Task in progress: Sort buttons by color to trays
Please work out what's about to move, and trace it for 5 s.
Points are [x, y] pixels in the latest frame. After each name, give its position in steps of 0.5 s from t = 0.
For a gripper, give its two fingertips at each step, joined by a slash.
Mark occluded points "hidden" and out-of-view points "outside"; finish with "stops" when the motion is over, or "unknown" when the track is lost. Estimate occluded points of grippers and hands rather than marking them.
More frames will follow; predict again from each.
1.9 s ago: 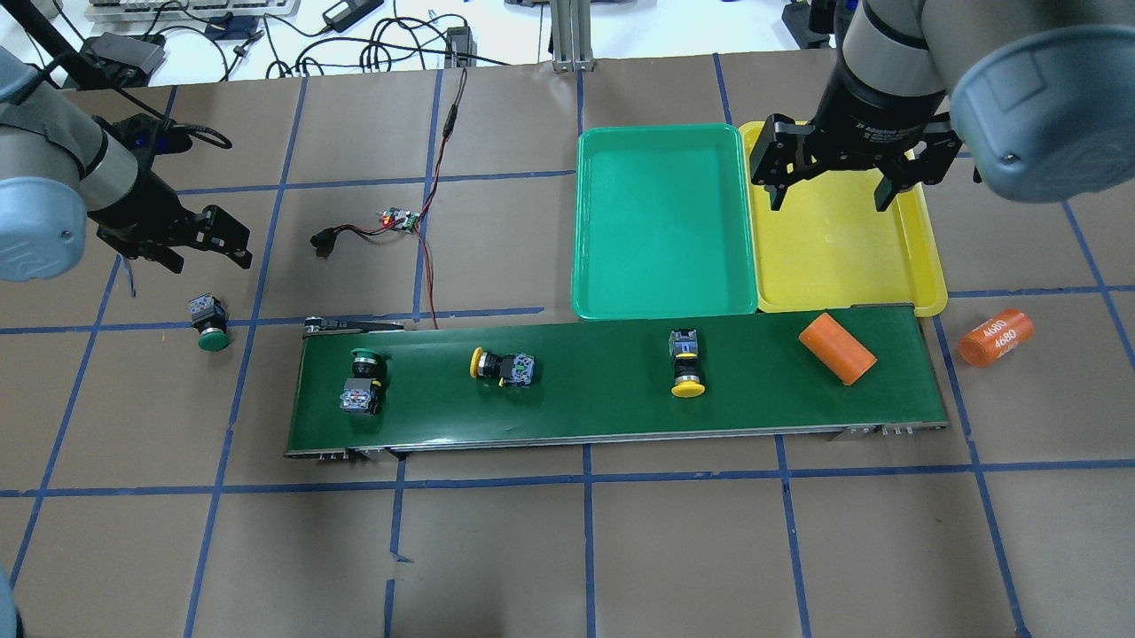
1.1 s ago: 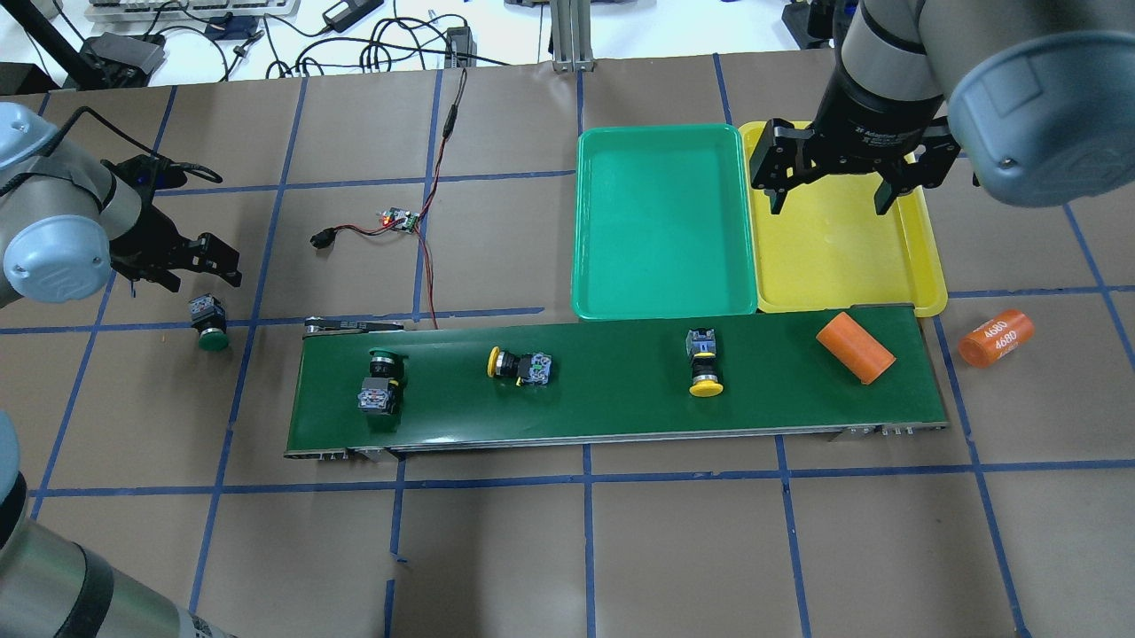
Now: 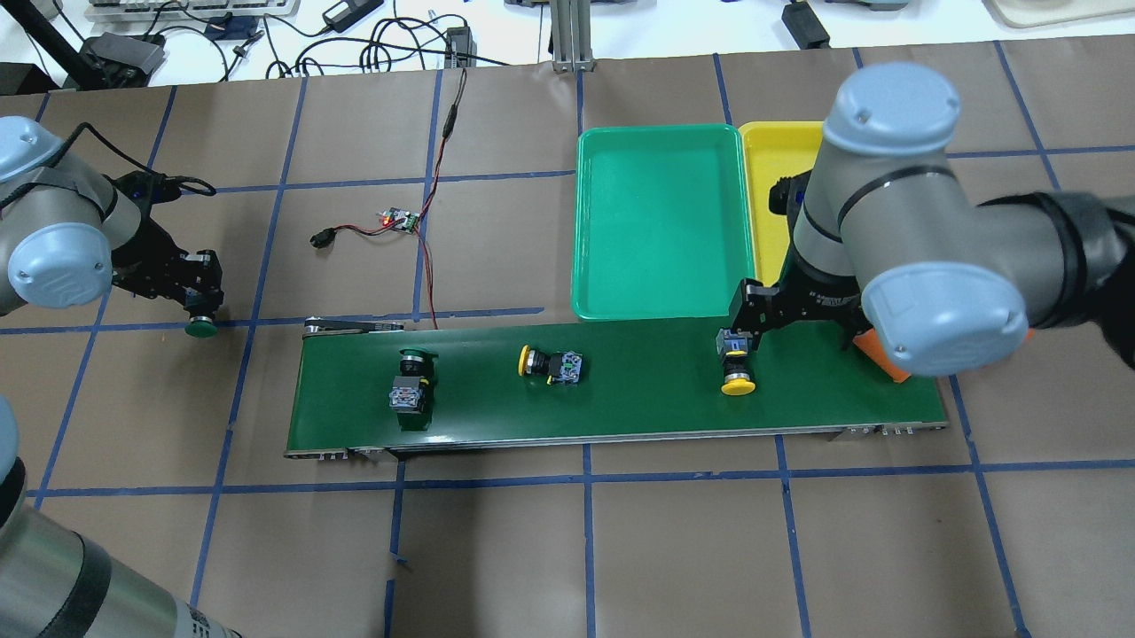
green push button: [200, 310] [214, 300] [234, 297] [301, 344] [330, 353] [349, 356] [360, 356] [373, 356] [387, 356] [398, 356] [411, 356]
green push button: [410, 383] [419, 382] [429, 381] [445, 379] [456, 378] [467, 378] [479, 377] [492, 375] [506, 374] [517, 374] [532, 372]
yellow push button: [551, 365] [560, 365] [569, 365] [586, 363] [597, 362] [609, 362] [621, 362] [634, 361] [648, 360] [659, 360] [672, 358]
yellow push button: [736, 362] [745, 362] [755, 361] [771, 360] [779, 349] [797, 310] [849, 245] [891, 228] [906, 252] stops
plain orange cylinder: [887, 346] hidden hidden hidden hidden hidden [958, 335] stops
orange cylinder with white print: [995, 337] hidden hidden hidden hidden hidden [1036, 364] [1043, 371] stops
robot's left gripper: [197, 305]/[221, 301] [194, 285]/[221, 274] [244, 314]/[270, 297] [288, 359]/[308, 335] [324, 367]/[338, 341] [324, 370]/[339, 332] [286, 334]/[326, 274] [237, 272]/[309, 236] [252, 252]/[333, 234] [296, 248]/[378, 242] [318, 255]/[399, 253]
robot's right gripper: [757, 338]/[839, 339] [744, 376]/[820, 378] [738, 365]/[812, 368] [742, 371]/[804, 372] [762, 373]/[788, 372] [781, 327]/[806, 327] [839, 243]/[864, 243] [898, 245]/[921, 243] [890, 256]/[935, 251] [882, 254]/[944, 249] [864, 300]/[935, 290]

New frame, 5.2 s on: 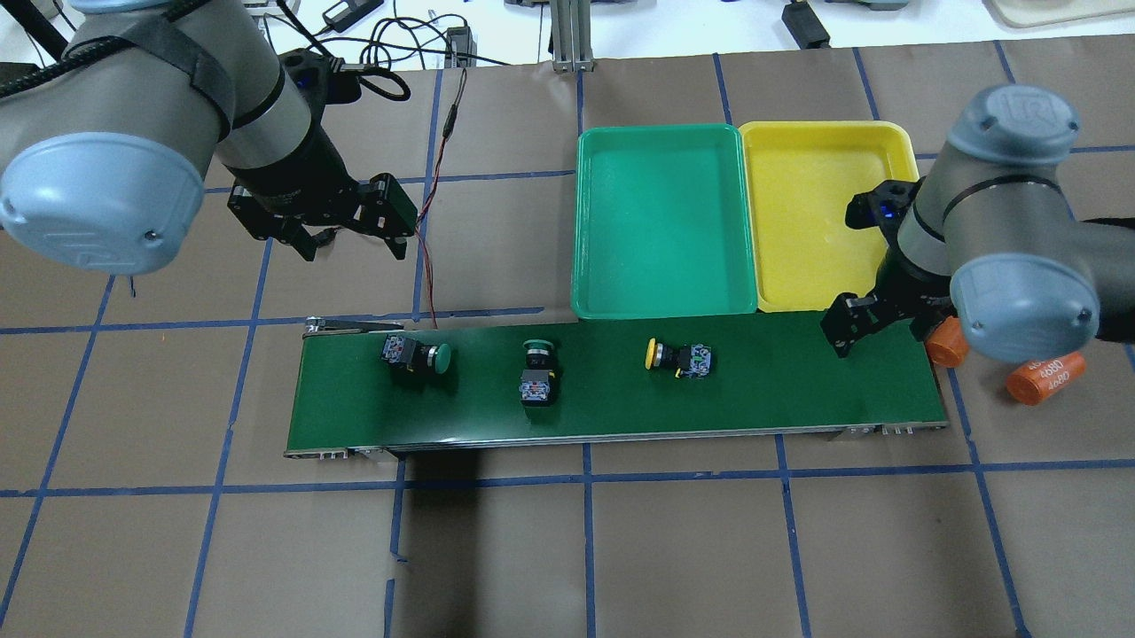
green push button: [417, 354] [430, 354] [444, 354] [456, 353] [466, 353] [476, 353] [491, 353] [502, 352] [512, 351] [526, 350] [541, 350]
green push button: [537, 372] [550, 372] [563, 372] [576, 371] [585, 370] [597, 369] [611, 369] [623, 368] [634, 367] [648, 367] [665, 367]
yellow push button: [679, 358] [692, 358] [705, 356] [718, 356] [727, 356] [740, 356] [755, 355] [764, 338] [774, 321] [805, 285] [857, 230]
robot's right gripper: [843, 343]/[915, 330] [819, 384]/[889, 365] [798, 378]/[866, 358] [780, 376]/[841, 344] [773, 388]/[807, 337] [773, 382]/[788, 327] [773, 377]/[783, 328] [774, 366]/[780, 333] [788, 326]/[793, 299] [843, 255]/[847, 230] [883, 221]/[883, 198]

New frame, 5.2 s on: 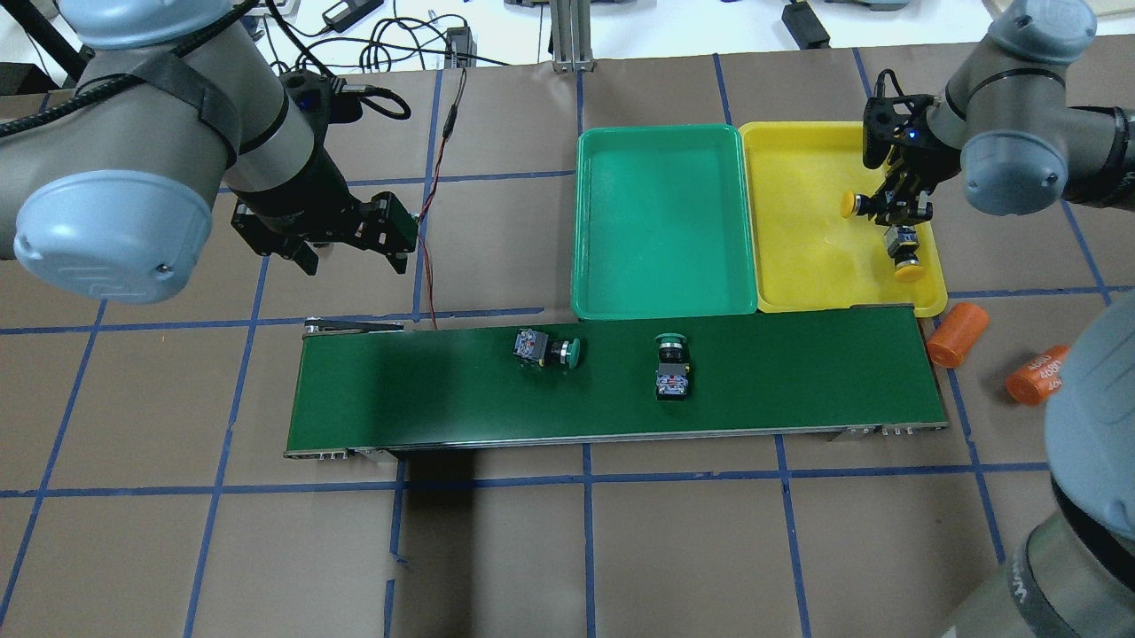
green push button: [548, 349] [560, 349] [572, 349] [584, 347] [594, 347] [606, 347] [618, 346] [631, 346] [644, 346] [656, 344] [667, 342]
green push button: [672, 367] [685, 366] [696, 365] [708, 363] [718, 363] [730, 363] [744, 362] [757, 362] [770, 361] [780, 356] [768, 274]
yellow push button: [880, 207] [888, 217] [878, 231] [864, 237] [864, 237] [864, 237] hidden hidden hidden hidden hidden
robot's left gripper: [319, 268]/[400, 266] [320, 270]/[401, 268] [321, 273]/[402, 272] [321, 274]/[401, 272] [306, 270]/[388, 268] [273, 276]/[357, 274] [264, 274]/[348, 271] stops
robot's right gripper: [886, 218]/[886, 194] [898, 228]/[896, 205] [906, 234]/[901, 208] [908, 246]/[901, 198] [881, 262]/[898, 218] [835, 297]/[873, 261] [781, 319]/[830, 286] [750, 337]/[804, 311] [750, 369]/[801, 343] [762, 362]/[788, 347] [754, 281]/[780, 267]

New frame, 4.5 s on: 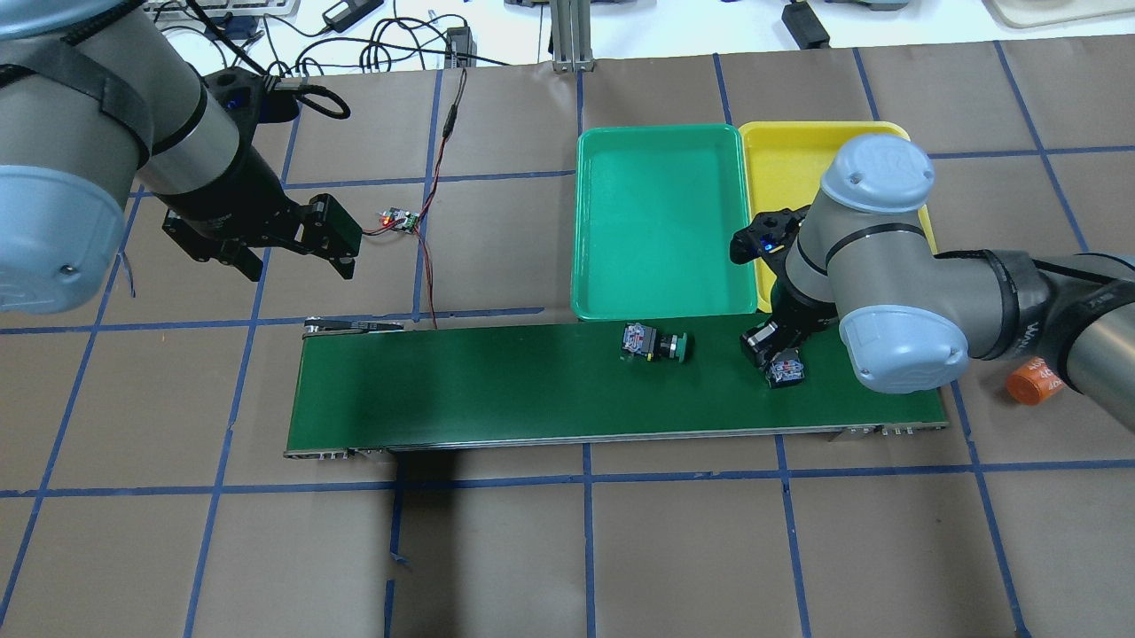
green push button: [656, 344] [668, 342] [679, 342] [690, 342] [701, 341] [711, 340] [726, 339] [732, 304] [732, 247] [722, 200] [709, 234]
green push button: [780, 356] [767, 269] [730, 253] [691, 245] [679, 243] stops
robot's right gripper: [762, 359]/[788, 345] [752, 276]/[779, 261] [712, 205]/[738, 189] [702, 207]/[753, 175] [713, 239]/[764, 206] [721, 322]/[764, 285] [721, 356]/[758, 318] [728, 344]/[748, 322] [724, 244]/[743, 224] [718, 200]/[740, 177] [713, 206]/[751, 167]

